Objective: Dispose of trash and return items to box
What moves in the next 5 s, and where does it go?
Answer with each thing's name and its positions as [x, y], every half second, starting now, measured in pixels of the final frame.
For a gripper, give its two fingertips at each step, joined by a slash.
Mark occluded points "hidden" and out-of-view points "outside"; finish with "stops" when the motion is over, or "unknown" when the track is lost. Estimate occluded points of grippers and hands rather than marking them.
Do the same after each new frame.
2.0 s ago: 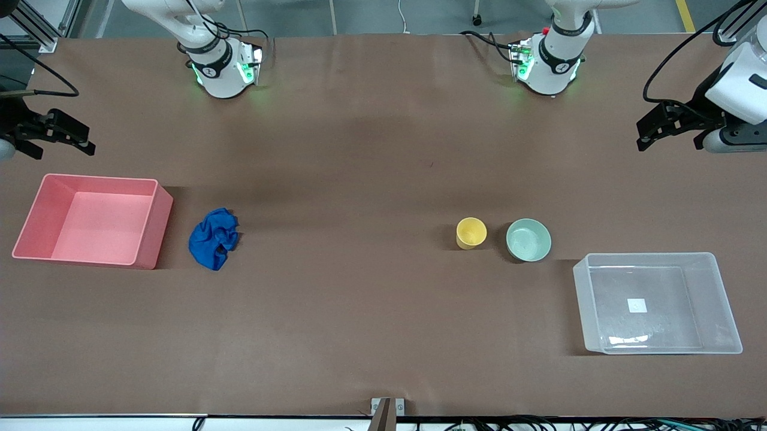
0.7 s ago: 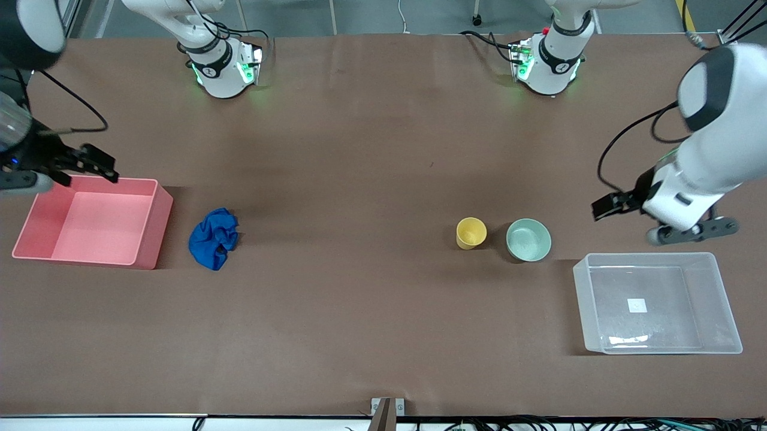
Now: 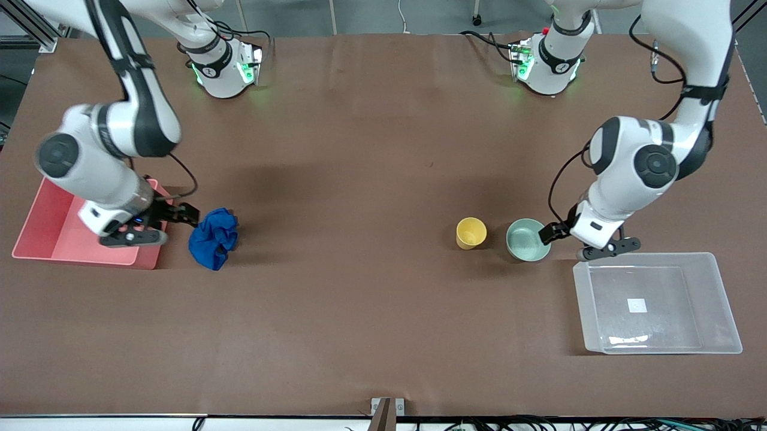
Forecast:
blue cloth: [215, 238] [215, 238] [215, 238] [209, 236] [180, 224] [147, 216] [112, 211] [125, 220] [132, 224] stops
green bowl: [529, 239] [529, 239] [528, 242] [537, 256] [592, 280] [617, 293] stops
robot's left gripper: [545, 242]/[578, 235] [532, 243]/[558, 237] [532, 241]/[548, 237] [548, 253]/[548, 253] [600, 278]/[601, 278] [656, 296]/[657, 296] [637, 299]/[641, 299] [645, 311]/[668, 311] [613, 292]/[651, 289] [537, 260]/[572, 252] [473, 237]/[503, 225]
robot's right gripper: [161, 226]/[195, 224] [192, 235]/[222, 233] [201, 237]/[227, 235] [212, 236]/[218, 236] [189, 227]/[195, 227] [124, 206]/[130, 206] [109, 210]/[114, 210] [122, 215]/[127, 216] [105, 214]/[129, 214] [69, 212]/[104, 211] [58, 204]/[96, 201]

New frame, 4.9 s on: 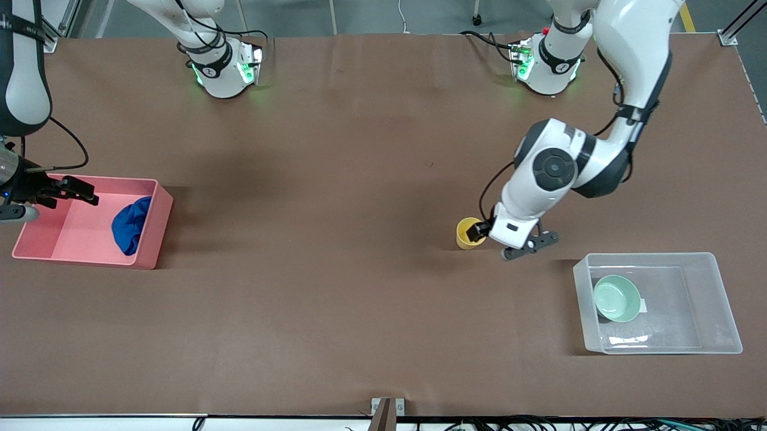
yellow cup: [471, 233] [471, 233] [466, 235] [510, 259] [590, 280] [628, 285] [631, 291] [622, 292] stops
robot's left gripper: [476, 239]/[507, 227] [469, 230]/[493, 221] [475, 232]/[477, 231] [507, 258]/[508, 258] [612, 281]/[614, 280] [641, 286]/[642, 286] [643, 292]/[644, 291] [629, 293]/[631, 293] [626, 303]/[647, 299] [666, 283]/[710, 279] [680, 217]/[734, 215]
robot's right gripper: [58, 205]/[97, 202] [65, 188]/[105, 185] [73, 159]/[116, 155] [38, 138]/[87, 133] [39, 143]/[90, 138] [47, 142]/[96, 136] [52, 149]/[100, 143] stops

